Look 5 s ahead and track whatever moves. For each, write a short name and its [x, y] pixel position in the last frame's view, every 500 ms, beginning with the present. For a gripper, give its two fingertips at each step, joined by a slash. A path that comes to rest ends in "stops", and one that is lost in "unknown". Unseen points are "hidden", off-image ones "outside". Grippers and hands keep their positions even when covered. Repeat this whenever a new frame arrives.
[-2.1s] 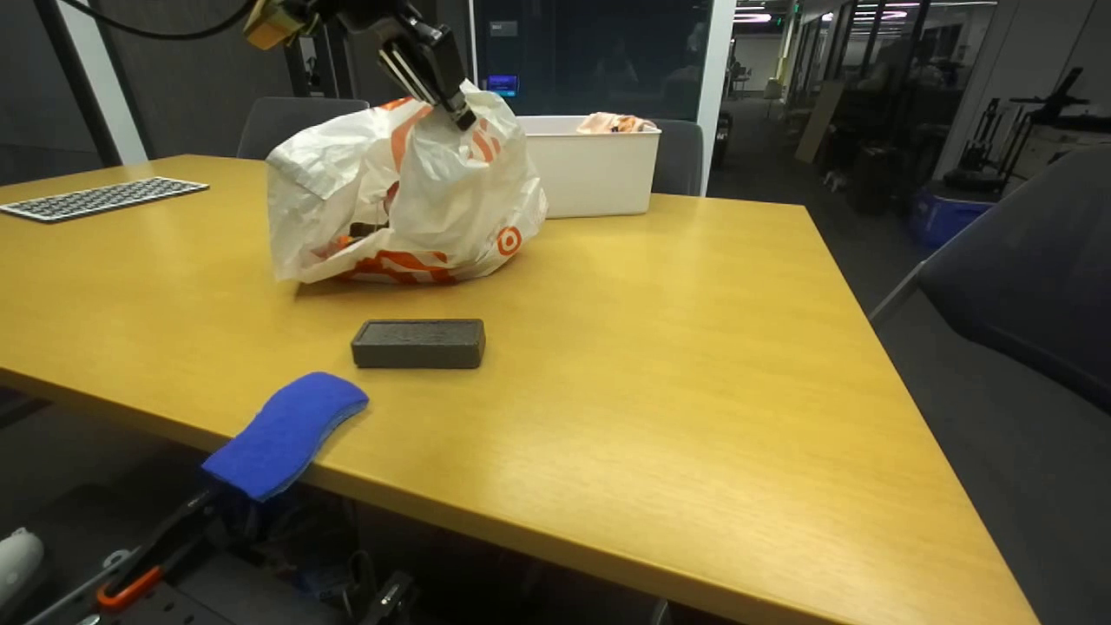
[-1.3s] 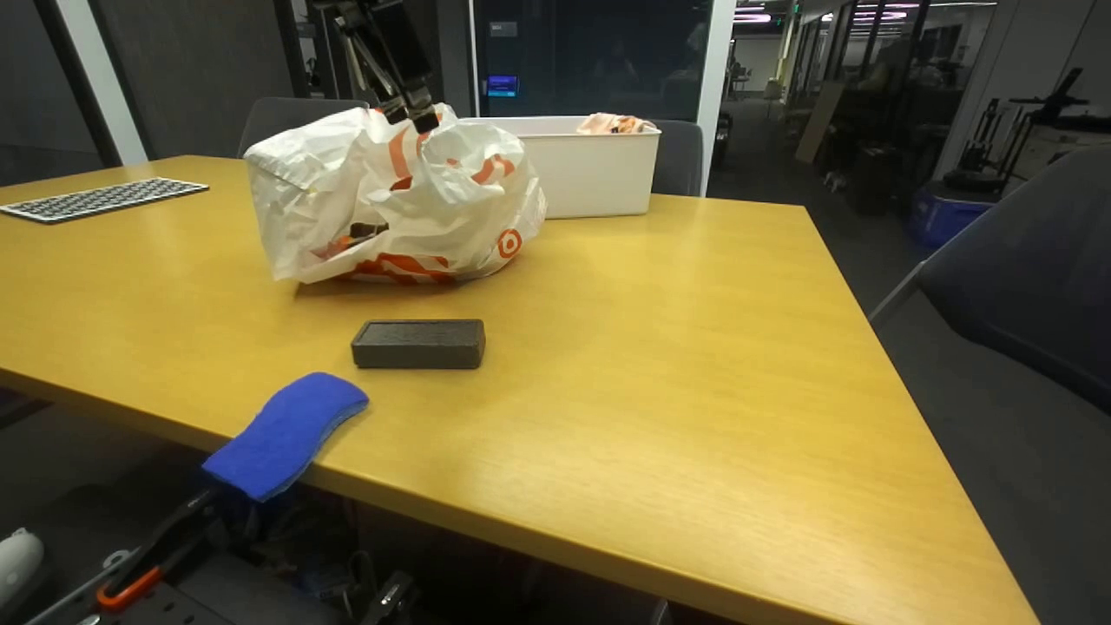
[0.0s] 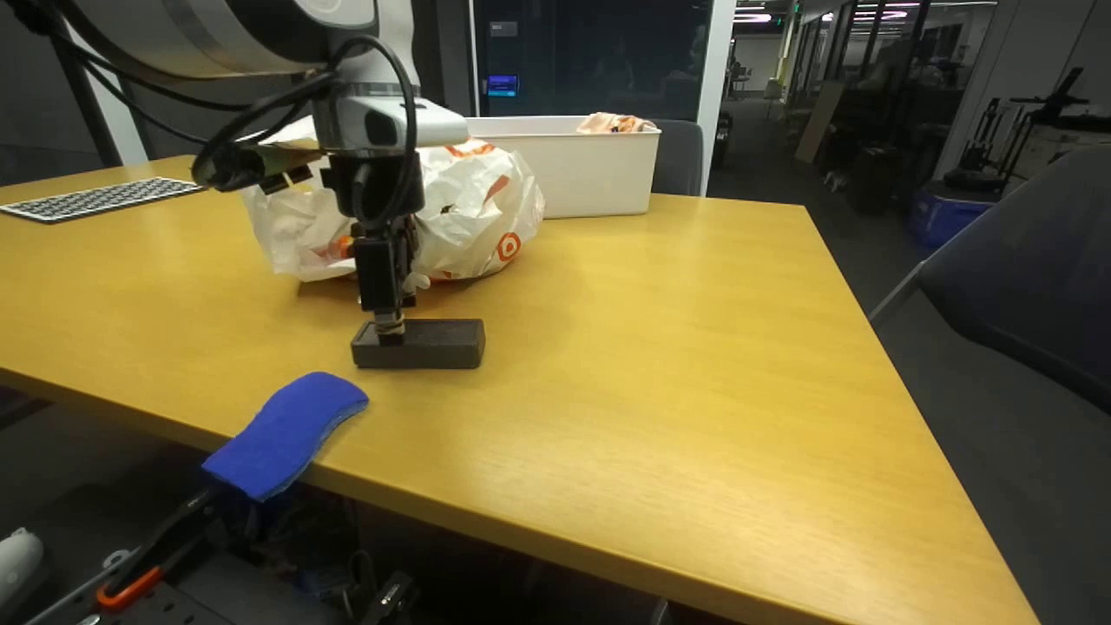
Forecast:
dark grey rectangular block: [418, 344] [418, 344] [417, 329] [402, 293] [359, 220] [335, 190] [257, 142] [231, 177] [322, 186] [393, 188] [414, 197]
gripper: [393, 344]/[404, 309] [416, 375]/[428, 335] [429, 364]/[435, 338] [417, 324]/[411, 303] [384, 255]/[363, 231] [375, 219]/[339, 203] [301, 163]/[248, 151] [274, 194]/[223, 187] [366, 202]/[328, 201] [448, 201]/[412, 199] [456, 209]/[422, 208]

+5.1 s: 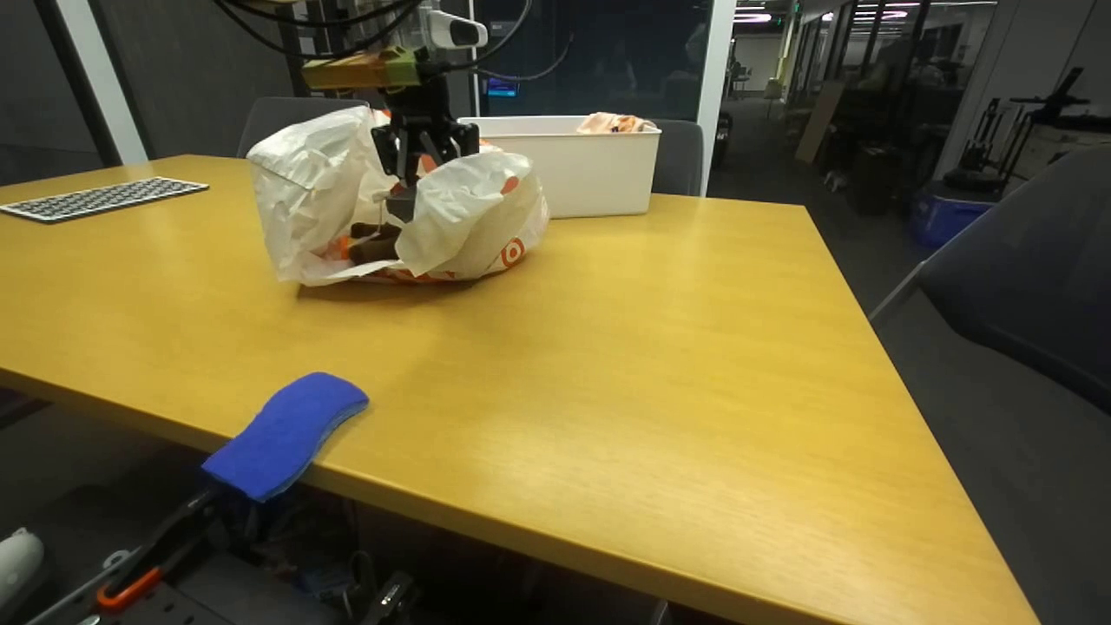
dark grey rectangular block: [417, 198] [422, 214] [427, 220] [427, 220] [427, 220] [427, 220] [427, 220] [427, 220] [427, 220] hidden hidden
gripper: [457, 210]/[424, 209] [464, 204]/[410, 202] [415, 147]/[352, 144] [373, 185]/[312, 179] [371, 185]/[310, 179] [352, 253]/[289, 240] [312, 364]/[252, 333] [360, 352]/[300, 324] [374, 406]/[316, 371] [389, 451]/[339, 411] [377, 452]/[357, 435]

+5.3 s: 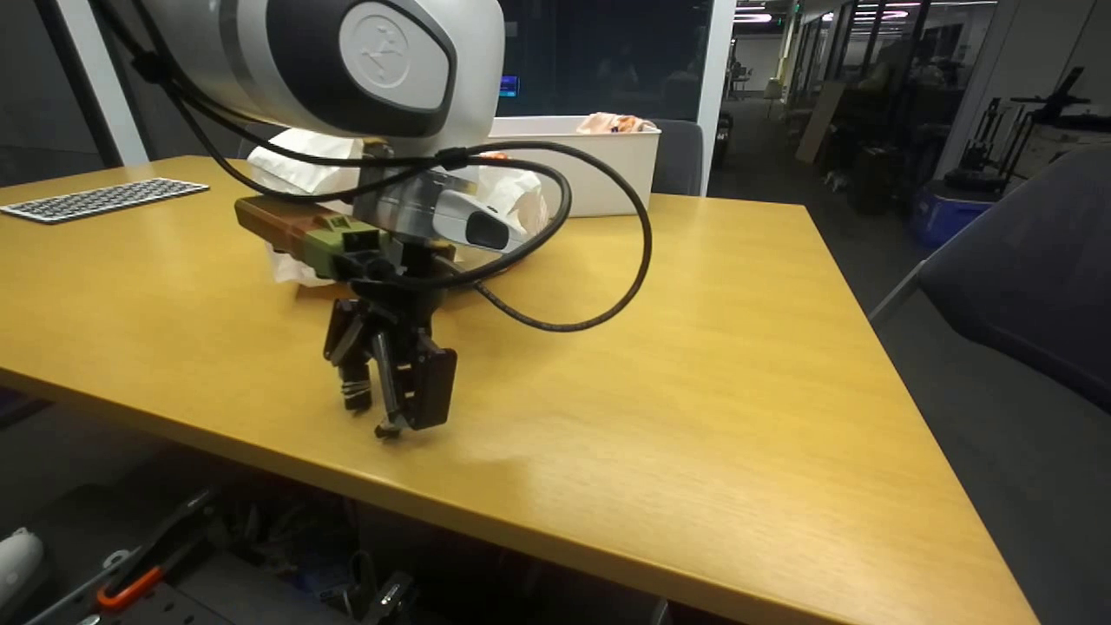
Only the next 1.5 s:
gripper: [385, 454]/[353, 427] [395, 373]/[337, 339] [314, 266]/[251, 238] [287, 187]/[204, 170]

